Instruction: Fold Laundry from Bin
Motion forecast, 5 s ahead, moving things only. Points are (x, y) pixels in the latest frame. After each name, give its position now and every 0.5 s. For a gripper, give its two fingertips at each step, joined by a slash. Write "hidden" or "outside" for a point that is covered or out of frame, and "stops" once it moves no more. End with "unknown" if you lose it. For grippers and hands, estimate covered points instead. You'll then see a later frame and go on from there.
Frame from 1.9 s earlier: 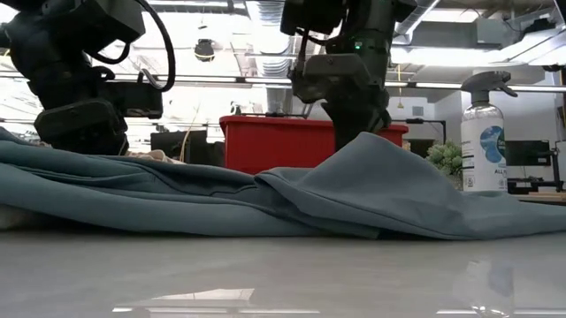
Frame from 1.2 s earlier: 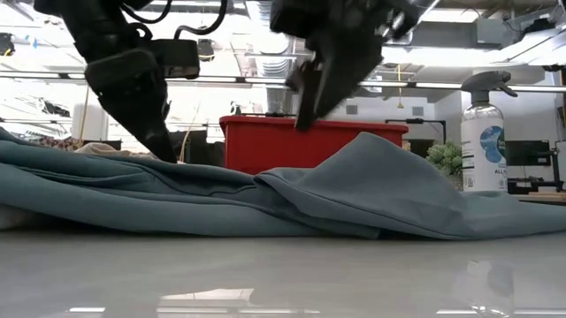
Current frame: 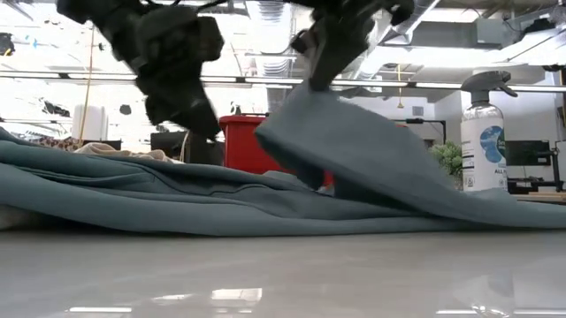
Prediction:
blue-gray pants: (274, 184) (294, 171) (302, 164) (302, 164) (302, 164) (305, 163) (304, 163) (299, 165) (296, 166) (284, 168) (247, 178)
robot's left gripper: (215, 140)/(219, 132) (285, 79)/(288, 60) (315, 40)/(307, 13) (331, 58)/(321, 20) (342, 47)/(332, 8) (354, 4)/outside outside outside outside outside (243, 16)/(243, 16)
robot's right gripper: (307, 95)/(307, 95) (356, 22)/(356, 22) outside outside outside outside outside (378, 13)/(374, 14) (381, 28)/(384, 35) (389, 74)/(392, 77) (386, 113)/(389, 113)

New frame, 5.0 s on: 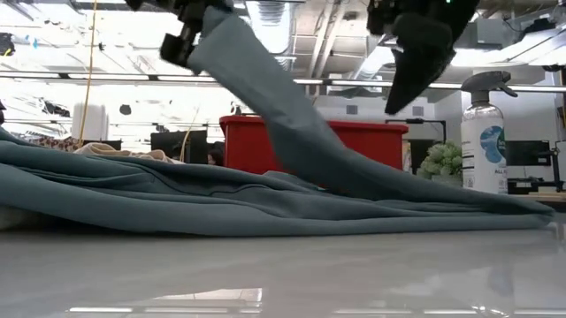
blue-gray pants: (247, 178) (239, 174) (228, 170) (217, 165) (196, 163) (205, 180) (208, 186) stops
robot's left gripper: (243, 16)/(243, 16) (217, 19)/(217, 19) (195, 35)/(195, 35) (171, 35)/(171, 35) (112, 38)/(112, 38) (58, 55)/(60, 55) (57, 44)/(91, 26) (121, 130)/(136, 111) (99, 175)/(107, 164) (81, 204)/(85, 197) (106, 155)/(106, 155)
robot's right gripper: (386, 113)/(389, 113) (383, 175)/(386, 175) (382, 195)/(383, 195) (380, 220)/(380, 219) stops

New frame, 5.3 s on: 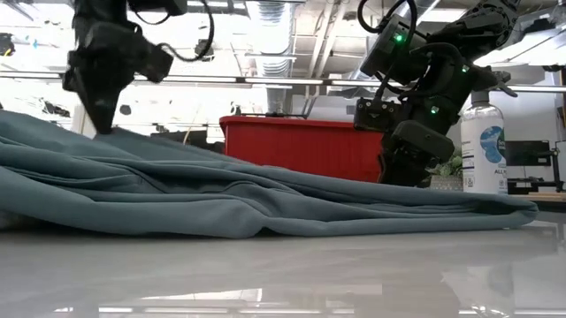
blue-gray pants: (210, 187) (219, 193) (219, 193) (220, 194) (221, 194) (221, 194) (221, 194) (221, 194) (221, 194) (215, 190) (206, 183)
robot's left gripper: (91, 135)/(91, 135) (86, 126)/(89, 125) (69, 86)/(51, 71) (40, 138)/(7, 132) (33, 160)/(5, 157) (70, 108)/(53, 102) (101, 136)/(62, 133) (106, 153)/(63, 153) (87, 172)/(50, 175) (42, 152)/(41, 152) outside

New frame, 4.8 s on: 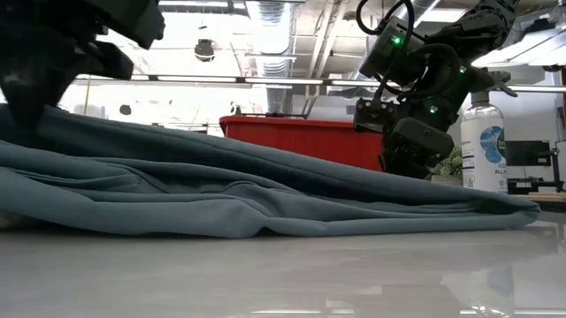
robot's left gripper: (21, 128)/(21, 128) outside outside (10, 92)/outside (122, 100)/(121, 95) (109, 158)/(98, 159) (96, 177)/(81, 174) (93, 177)/(89, 176) (97, 163)/(97, 163) (83, 165)/(83, 165) (100, 135)/(96, 132)

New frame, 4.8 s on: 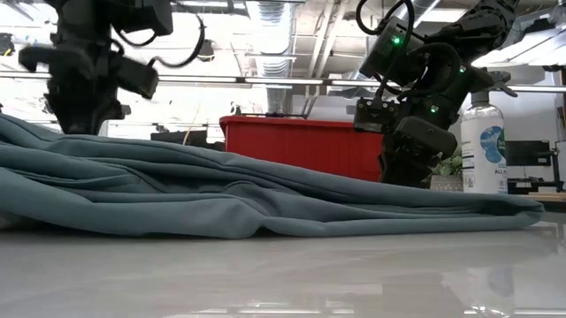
blue-gray pants: (210, 187) (210, 187) (212, 188) (213, 188) (213, 188) (213, 188) (213, 188) (215, 189) (241, 191) (304, 194) (349, 190)
robot's left gripper: (82, 159)/(82, 159) (217, 67)/(221, 50) (260, 122)/(269, 111) (272, 122)/(280, 109) (271, 109)/(279, 92) (270, 111)/(281, 94) (271, 111)/(282, 94) (270, 112)/(280, 97) (277, 131)/(289, 119) (300, 111)/(312, 94) (303, 105)/(312, 84)
robot's right gripper: (380, 221)/(378, 220) (377, 219)/(375, 219) (359, 192)/(360, 194) (426, 194)/(441, 199) (406, 201)/(431, 209) (401, 190)/(424, 202) (396, 198)/(420, 211) (399, 221)/(414, 228) (430, 228)/(432, 228) (514, 199)/(515, 198) (479, 143)/(480, 144)

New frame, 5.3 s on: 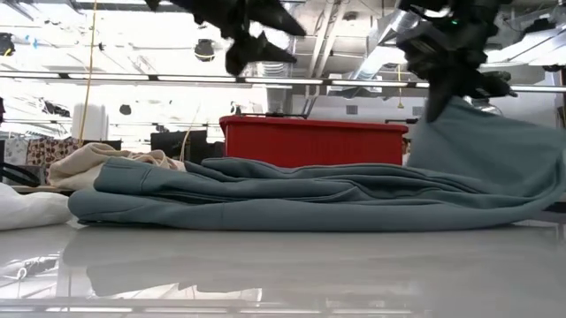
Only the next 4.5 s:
blue-gray pants: (348, 185) (307, 178) (267, 172) (237, 168) (221, 169) (208, 178) (205, 189) (205, 189) (207, 186) (209, 184)
robot's left gripper: (297, 59)/(305, 36) (254, 33)/(260, 12) (234, 33)/(239, 15) (213, 30)/(218, 18) (204, 29)/(209, 18) (201, 32)/(206, 22) (180, 62)/(180, 41) (172, 63)/(173, 40) stops
robot's right gripper: (431, 123)/(432, 124) (349, 86)/(350, 87) (273, 62)/(275, 63) (216, 64)/(218, 66) (181, 61)/(183, 63) (145, 14)/(167, 48) (209, 108)/(221, 119) (211, 164)/(222, 171) (218, 158)/(218, 158) (215, 134)/(216, 135)

